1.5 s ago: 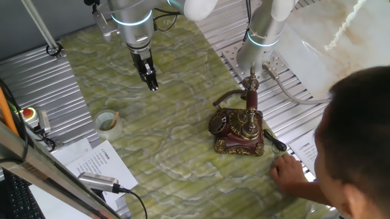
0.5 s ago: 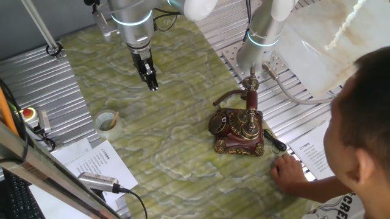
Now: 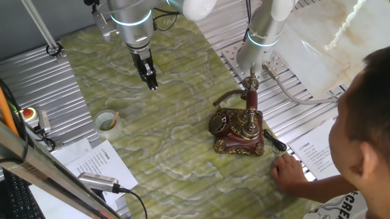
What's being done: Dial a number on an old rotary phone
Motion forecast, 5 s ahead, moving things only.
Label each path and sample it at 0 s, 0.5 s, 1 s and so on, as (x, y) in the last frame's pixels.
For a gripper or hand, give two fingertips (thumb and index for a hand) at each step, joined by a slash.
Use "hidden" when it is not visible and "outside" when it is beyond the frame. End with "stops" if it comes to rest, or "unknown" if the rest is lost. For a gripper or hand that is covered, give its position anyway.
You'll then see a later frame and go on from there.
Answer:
hand on the left: outside outside outside outside outside outside outside (192, 204)/(182, 196) (190, 203)/(180, 198) (149, 163)/(139, 161) (118, 123)/(111, 124)
gripper: (152, 90)/(142, 71) (149, 87)/(145, 78) (147, 83)/(147, 83) (144, 87)/(144, 87) (137, 93)/(137, 93) (133, 93)/(133, 93) (130, 96)/(130, 96) (129, 98)/(129, 98) (128, 99)/(128, 99) (130, 102)/(126, 97) (126, 109)/(121, 101)

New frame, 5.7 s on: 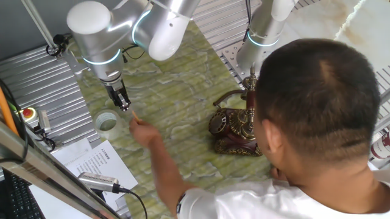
small wooden stick: (135, 116) (130, 114) (125, 113) (123, 113) (123, 113) (123, 113) (123, 114) stops
hand on the left: (138, 121)/(132, 119) (132, 116)/(128, 117) (126, 113)/(122, 115) (123, 114)/(119, 115) (123, 115)/(118, 115) (123, 116)/(117, 115) (124, 116)/(117, 115) (131, 123)/(122, 122) (148, 137)/(137, 137) outside outside

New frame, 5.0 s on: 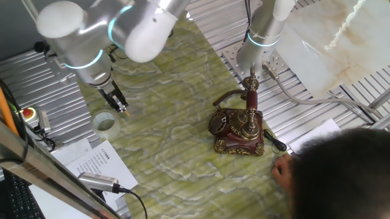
small wooden stick: (126, 112) (133, 114) (141, 116) (149, 116) (158, 115) (164, 115) (164, 116) (170, 116) (186, 116) (189, 116) (192, 116)
gripper: (123, 110)/(122, 109) (129, 111)/(128, 110) (137, 115)/(136, 113) (152, 116)/(151, 114) (159, 113)/(158, 112) (160, 113)/(159, 112) (160, 113)/(159, 111) (166, 115)/(165, 114) (182, 114)/(181, 113) (188, 114)/(187, 112) (188, 113)/(187, 112)

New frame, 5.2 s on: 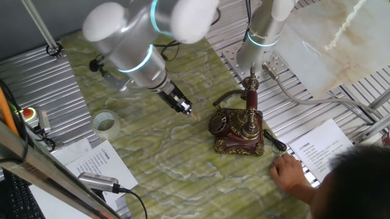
small wooden stick: (193, 116) (200, 114) (205, 113) (210, 114) (216, 114) (217, 114) (217, 114) (217, 115) (217, 115) (219, 114) (220, 113)
gripper: (188, 113)/(187, 112) (192, 111)/(191, 110) (202, 109)/(200, 109) (207, 113)/(205, 112) (211, 112)/(210, 111) (212, 112)/(211, 111) stops

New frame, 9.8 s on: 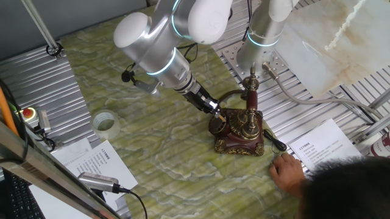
small wooden stick: (220, 117) (220, 117) (220, 119) (220, 120) (220, 121) (219, 123) (219, 124) (218, 125) (217, 126) (215, 127) (213, 128)
gripper: (217, 114)/(215, 114) (217, 115)/(215, 114) (217, 115)/(215, 115) (217, 116)/(215, 116) (217, 118)/(215, 117) (216, 119)/(215, 119) (216, 120)/(214, 120) (215, 121)/(213, 121) (214, 122)/(212, 122) (213, 123)/(211, 122) (210, 124)/(209, 124)

